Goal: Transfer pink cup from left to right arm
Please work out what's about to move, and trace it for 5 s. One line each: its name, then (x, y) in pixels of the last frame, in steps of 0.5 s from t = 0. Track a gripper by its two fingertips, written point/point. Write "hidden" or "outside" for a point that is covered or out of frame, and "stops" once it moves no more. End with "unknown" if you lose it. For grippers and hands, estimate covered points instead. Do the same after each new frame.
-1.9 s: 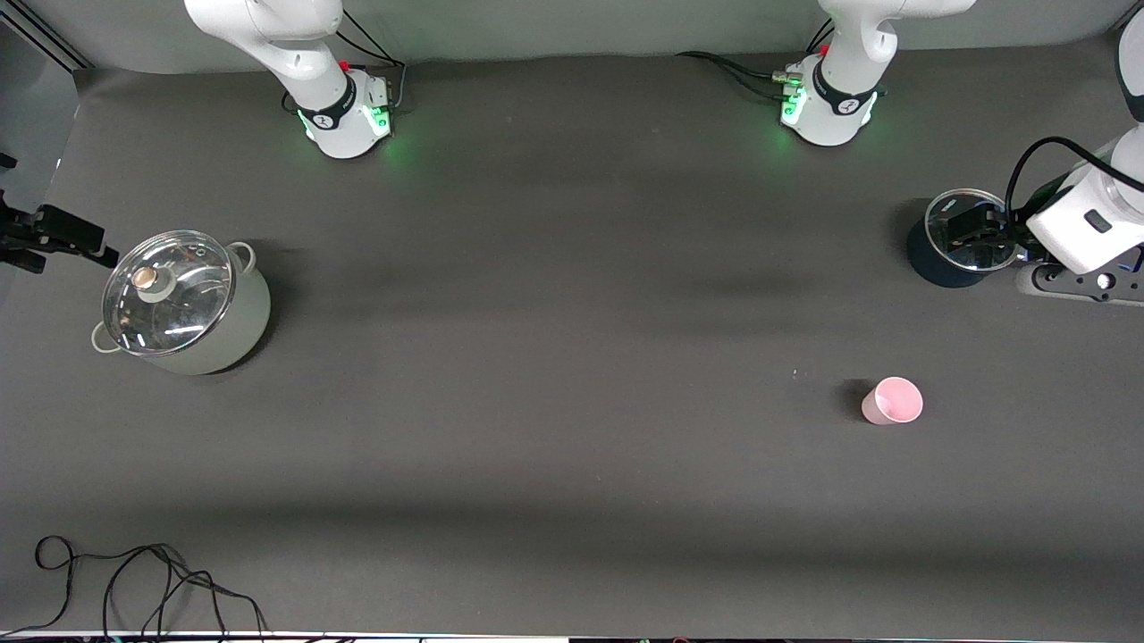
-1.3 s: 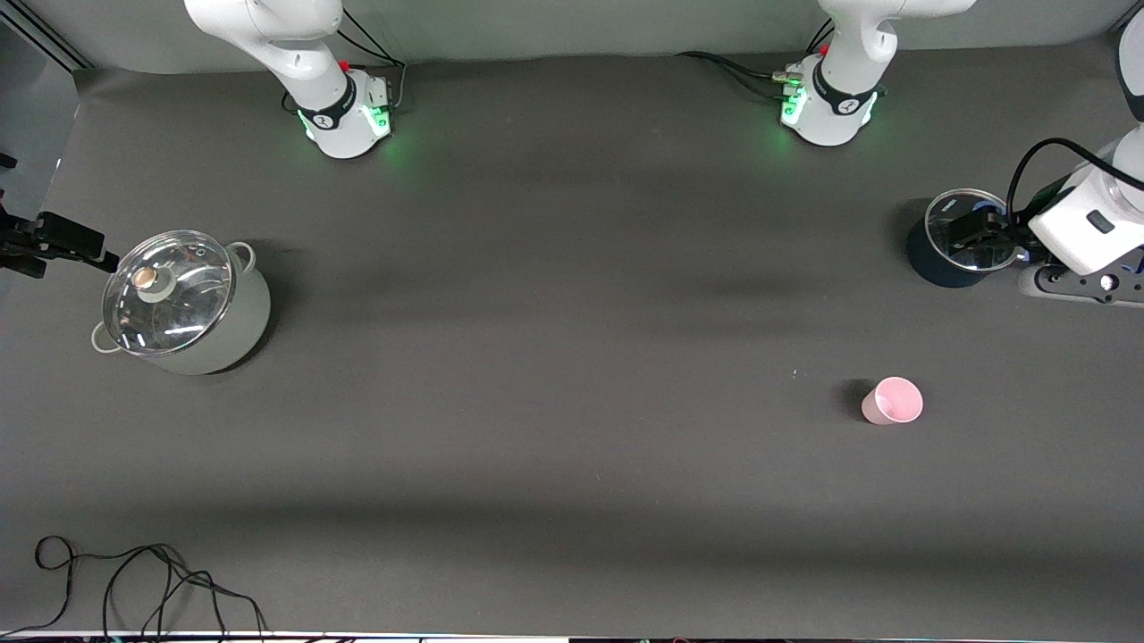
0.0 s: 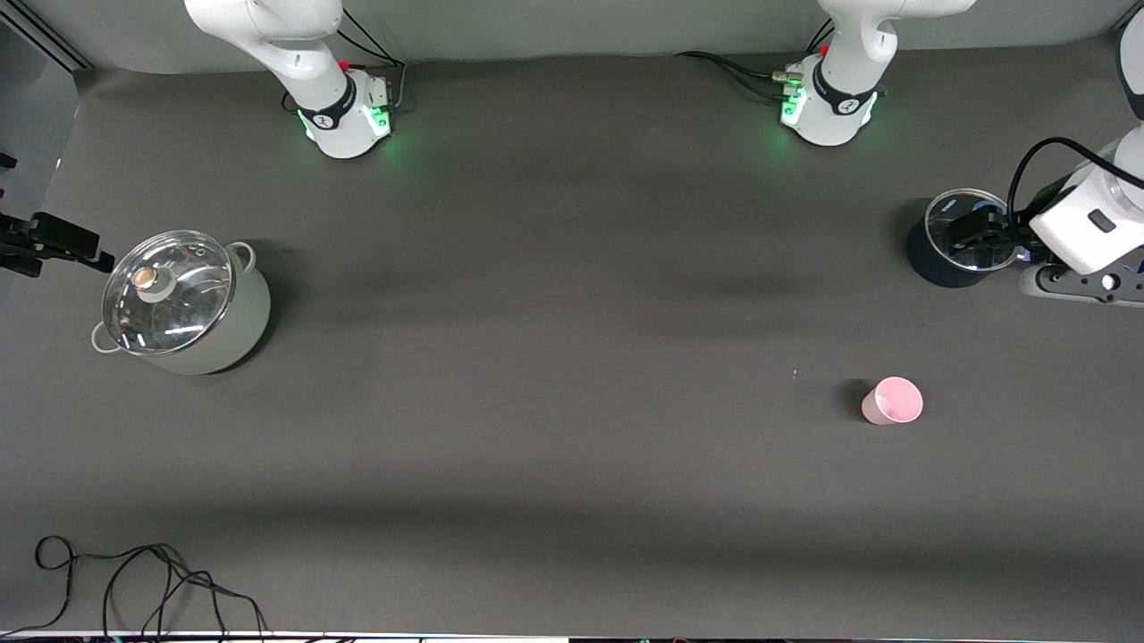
robot's left gripper: (954, 249)/(1028, 257) (983, 277)/(1059, 285) (1017, 322)/(1079, 356) (1028, 348)/(1062, 398) (1010, 355)/(1029, 409) (961, 353)/(980, 402) (918, 369)/(941, 414) (883, 381)/(904, 426) (868, 384)/(889, 429) (864, 393)/(879, 426) (858, 407)/(873, 439)
robot's right gripper: (42, 269)/(109, 266) (41, 269)/(108, 266) (41, 269)/(108, 265) (40, 268)/(107, 265) (39, 269)/(106, 266) (46, 271)/(113, 267) (17, 266)/(78, 267) stops

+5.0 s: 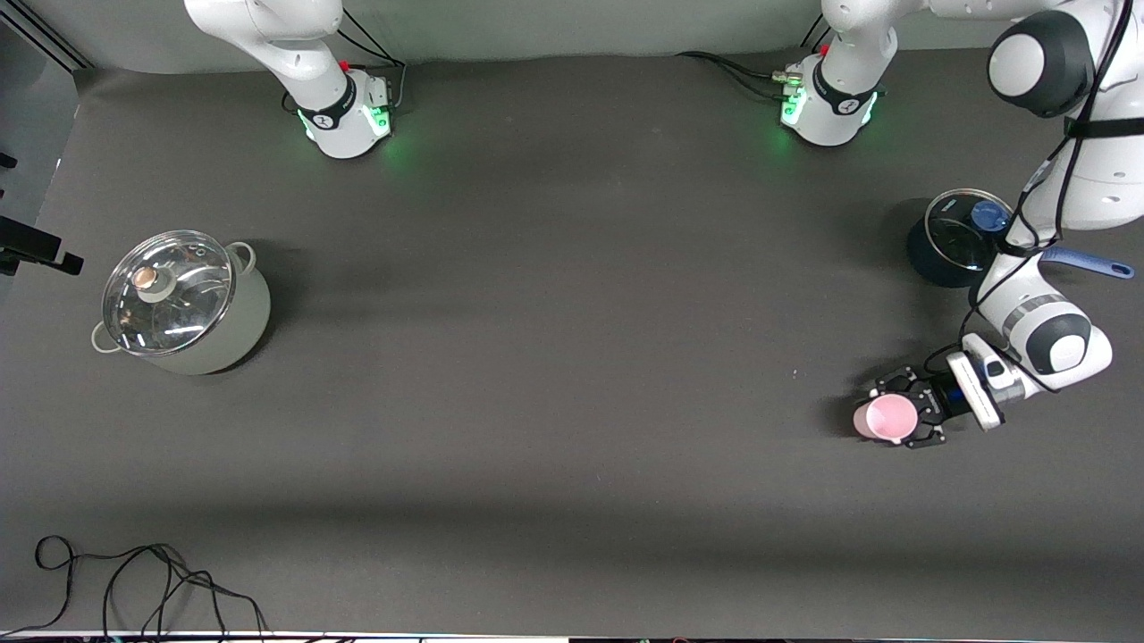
pink cup: (887, 418) (804, 412) (722, 406) (660, 351) (601, 288) (560, 243) stops
robot's left gripper: (858, 407)/(873, 439) (804, 438)/(823, 472) (695, 409)/(719, 443) (607, 320)/(631, 356) (558, 265)/(583, 302) (542, 241)/(567, 278) stops
robot's right gripper: (19, 268)/(78, 268) (19, 268)/(78, 268) (19, 268)/(79, 268) (28, 270)/(85, 269) (122, 265)/(166, 285) (201, 278)/(243, 308) (301, 246)/(340, 285) (451, 229)/(486, 279) (491, 214)/(532, 259) (508, 207)/(550, 252) (521, 217)/(550, 247)

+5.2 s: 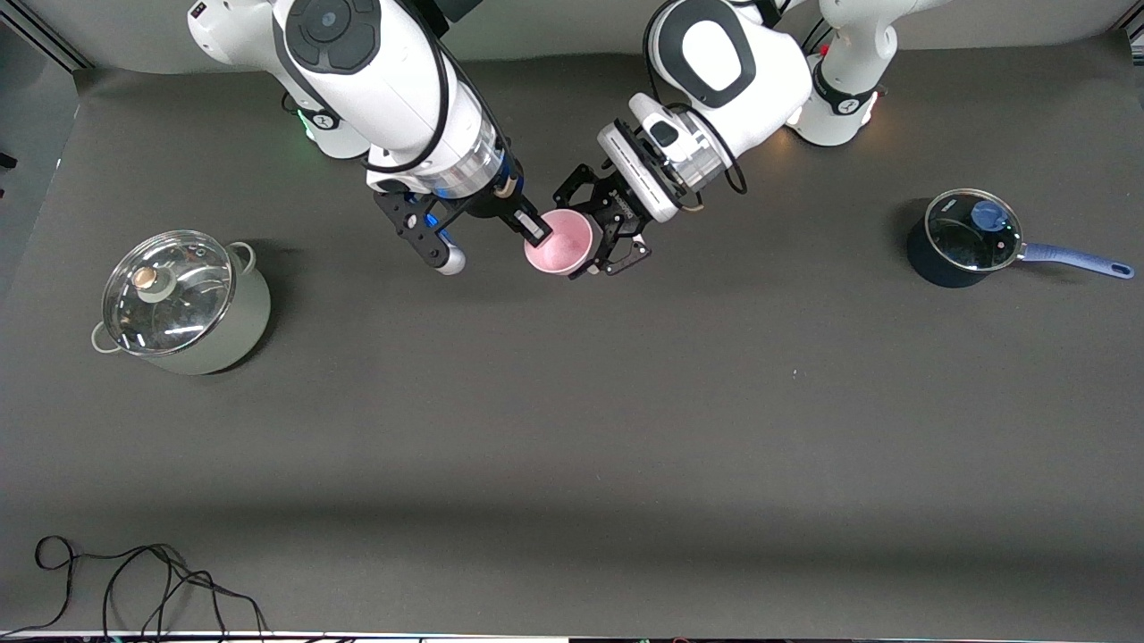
pink cup: (560, 241) (552, 239) (514, 264) (395, 291) (283, 305) (253, 322) (257, 347) (281, 362) (297, 366) stops
robot's left gripper: (541, 239)/(567, 276) (540, 237)/(565, 273) (547, 234)/(587, 287) (620, 299)/(667, 344) (698, 366)/(741, 408) (708, 375)/(747, 424) (710, 377)/(749, 427) (704, 375)/(741, 425) (707, 368)/(738, 420) (750, 341)/(777, 390) (860, 292)/(897, 336)
robot's right gripper: (529, 225)/(544, 241) (532, 230)/(536, 234) (508, 249)/(510, 250) (382, 279)/(385, 280) (244, 304)/(246, 305) (218, 315)/(221, 315) (233, 345)/(236, 345) (260, 358)/(262, 358) (279, 365)/(281, 365) (284, 372)/(289, 373) (261, 376)/(294, 380)

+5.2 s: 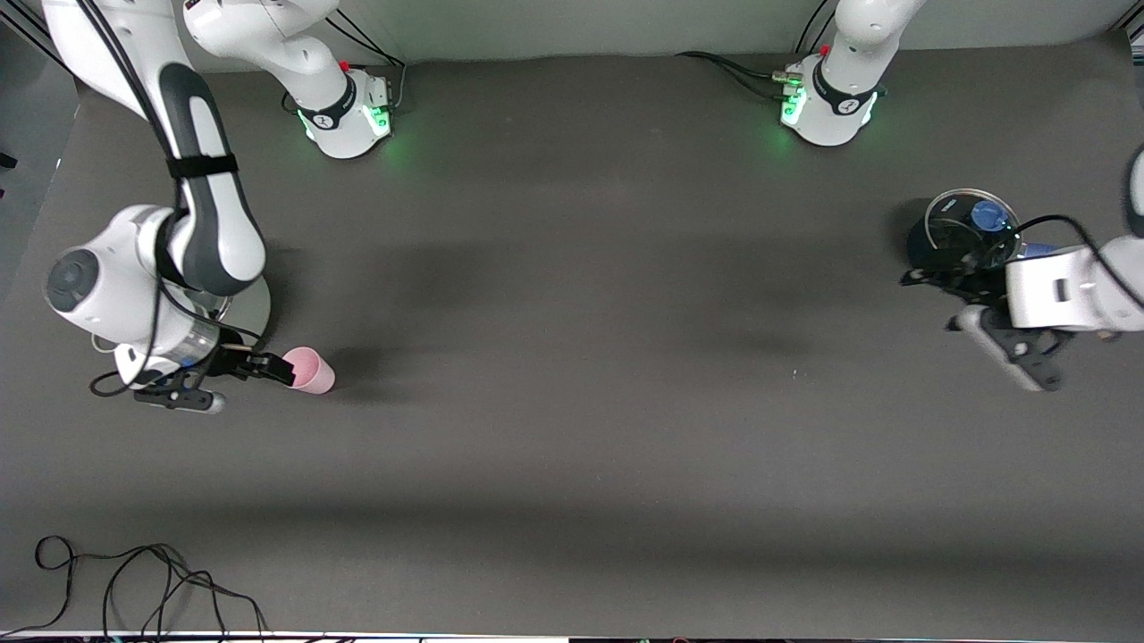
robot's left gripper: (906, 279)/(950, 321) (979, 250)/(1046, 272) (986, 251)/(1065, 259) (971, 250)/(1048, 254) (968, 248)/(1044, 250) (955, 249)/(1032, 252) (952, 252)/(1027, 256) stops
robot's right gripper: (245, 375)/(288, 380) (217, 362)/(265, 365) (174, 341)/(229, 341) (86, 294)/(154, 293) (65, 279)/(136, 279) (61, 279)/(132, 280) (70, 280)/(140, 278) (67, 273)/(137, 271) (83, 280)/(146, 277) (98, 281)/(158, 277) (85, 265)/(149, 262)

